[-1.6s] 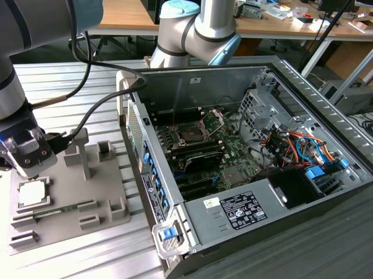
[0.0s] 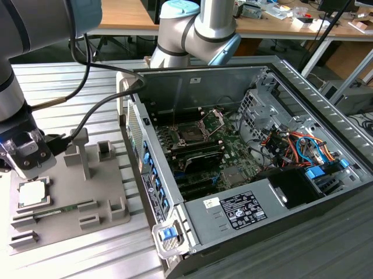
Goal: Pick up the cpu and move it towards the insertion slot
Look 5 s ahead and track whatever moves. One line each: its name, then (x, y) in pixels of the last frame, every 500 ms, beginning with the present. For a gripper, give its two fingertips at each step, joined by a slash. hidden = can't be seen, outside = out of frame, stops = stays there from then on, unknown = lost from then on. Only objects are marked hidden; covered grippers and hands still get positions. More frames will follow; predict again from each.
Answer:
gripper: (38, 178)/(38, 178) (38, 179)/(38, 179) (37, 180)/(37, 180) (37, 181)/(37, 181) (37, 182)/(37, 182) (37, 182)/(37, 183) (36, 185)/(36, 185) (35, 186)/(35, 186) stops

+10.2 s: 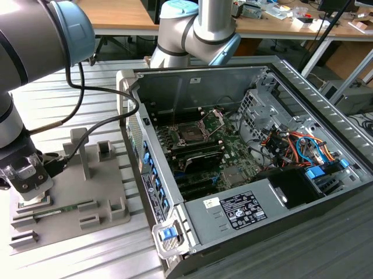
gripper: (37, 194)/(37, 194) (37, 194)/(37, 194) (37, 194)/(37, 194) (38, 193)/(36, 194) (46, 191)/(27, 196) (52, 189)/(20, 197) (52, 189)/(20, 197) (53, 190)/(20, 198) stops

